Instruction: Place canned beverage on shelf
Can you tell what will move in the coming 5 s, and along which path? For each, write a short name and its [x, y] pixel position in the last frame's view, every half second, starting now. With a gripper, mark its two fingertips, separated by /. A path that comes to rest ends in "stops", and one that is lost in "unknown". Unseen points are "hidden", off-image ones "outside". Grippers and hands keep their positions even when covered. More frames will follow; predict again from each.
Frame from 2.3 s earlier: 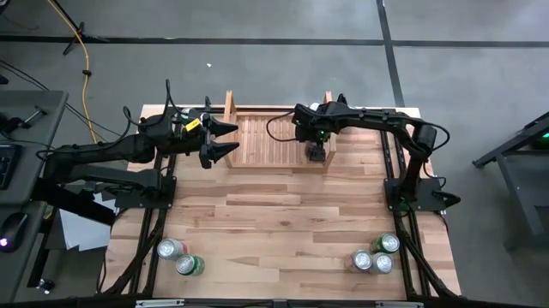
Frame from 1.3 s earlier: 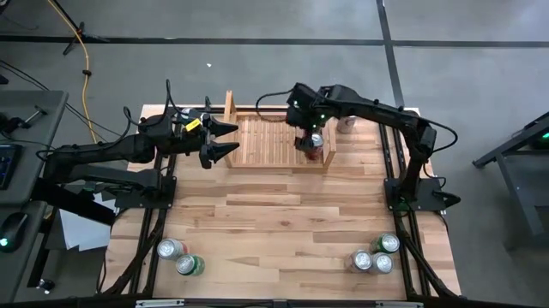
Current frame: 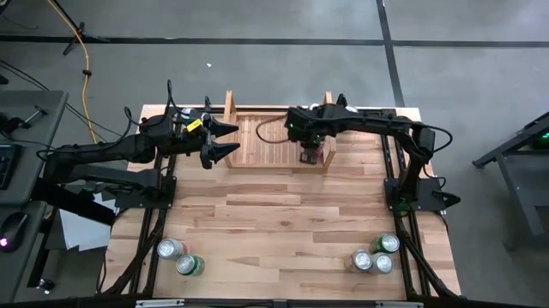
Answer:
robot's left gripper: [239, 129]/[240, 144] [238, 127]/[240, 142] [238, 127]/[240, 142] [238, 127]/[240, 142] [238, 127]/[240, 143] [238, 130]/[241, 148] [239, 128]/[238, 148] [238, 120]/[238, 139] [237, 118]/[239, 136] [225, 109]/[236, 121] [189, 108]/[207, 116]
robot's right gripper: [304, 143]/[304, 143] [287, 120]/[287, 120] [300, 128]/[300, 128] [306, 127]/[306, 127] [291, 126]/[291, 126] [295, 123]/[295, 123] [303, 141]/[303, 141] [302, 145]/[302, 145] [302, 145]/[302, 145] [303, 141]/[303, 141] [304, 138]/[304, 138]

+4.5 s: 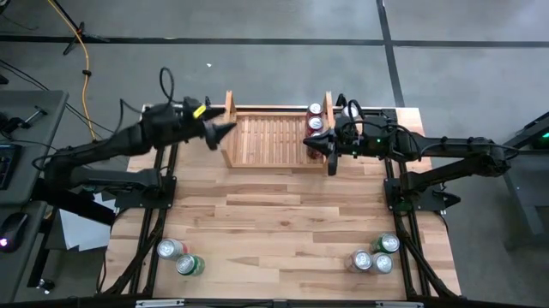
silver soda can: hidden [207, 127] [207, 127] [207, 127] [207, 127] [216, 113] [225, 99] [241, 91] [277, 109] [287, 132] [293, 142]
robot's left gripper: [225, 109]/[236, 121] [189, 108]/[207, 116] [198, 111]/[211, 123] [200, 114]/[211, 127] [200, 118]/[211, 130] [196, 118]/[206, 128] [190, 94]/[203, 103] [231, 84]/[242, 97] [269, 102]/[275, 117] [278, 122]/[282, 135] [290, 134]/[292, 148]
robot's right gripper: [303, 141]/[303, 141] [304, 138]/[304, 138] [304, 139]/[304, 139] [304, 139]/[304, 139] [304, 139]/[304, 139] [304, 139]/[304, 139] [304, 139]/[304, 139] [306, 134]/[306, 134] [309, 127]/[309, 127] [314, 137]/[314, 137] [314, 139]/[314, 138]

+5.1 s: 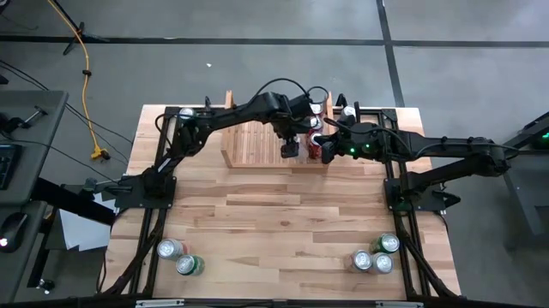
robot's left gripper: [292, 135]/[294, 148] [291, 136]/[293, 150] [293, 139]/[294, 155] [293, 137]/[294, 155] [284, 121]/[289, 139] [284, 138]/[285, 141] [273, 149]/[273, 149] [279, 156]/[279, 156] [284, 160]/[284, 160] [291, 159]/[291, 159] [290, 163]/[290, 163]

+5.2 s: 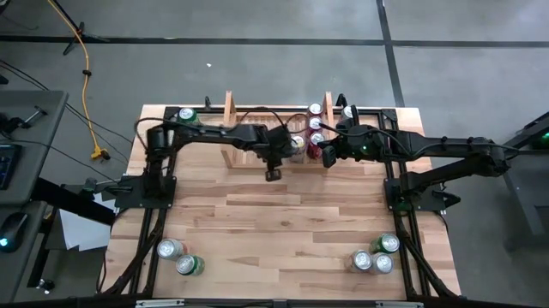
robot's left gripper: [280, 163]/[280, 163] [255, 132]/[255, 132] [219, 131]/[219, 131] [222, 133]/[222, 133] stops
robot's right gripper: [317, 144]/[317, 144] [312, 137]/[312, 137] [305, 143]/[305, 143] [304, 142]/[304, 142] [303, 141]/[303, 141] [303, 139]/[305, 132] [302, 137]/[311, 119] [351, 82]/[374, 82] [341, 105]/[360, 109] [340, 108]/[360, 112] [341, 111]/[358, 114]

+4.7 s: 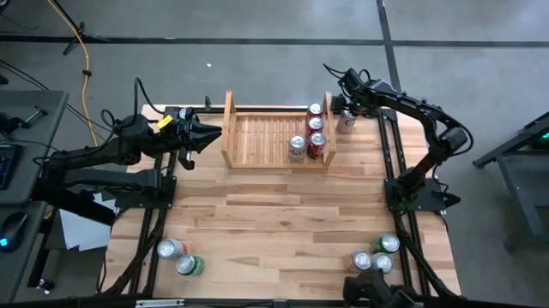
silver soda can: [347, 120] [349, 105] [352, 90] [329, 82] [304, 107] [296, 122] [296, 128] [298, 133] [296, 133] stops
robot's right gripper: [339, 111]/[359, 114] [345, 112]/[358, 114] [360, 99]/[374, 100] [334, 75]/[345, 74] [294, 104]/[306, 98] [289, 120]/[302, 113] [289, 123]/[301, 116] [289, 126]/[301, 120] [287, 126]/[301, 119] [285, 123]/[299, 116] [285, 111]/[288, 109]

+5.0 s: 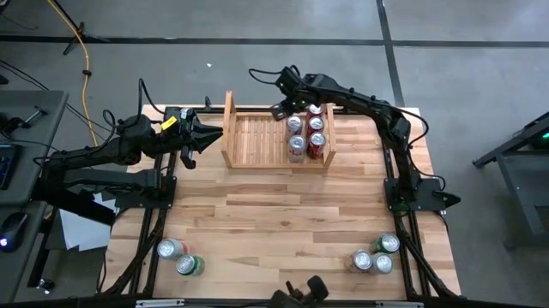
robot's right gripper: [285, 111]/[288, 109] [286, 109]/[286, 109] [287, 116]/[287, 116] [290, 120]/[290, 120] [293, 113]/[293, 113] [316, 138]/[316, 138] [324, 144]/[324, 144] stops

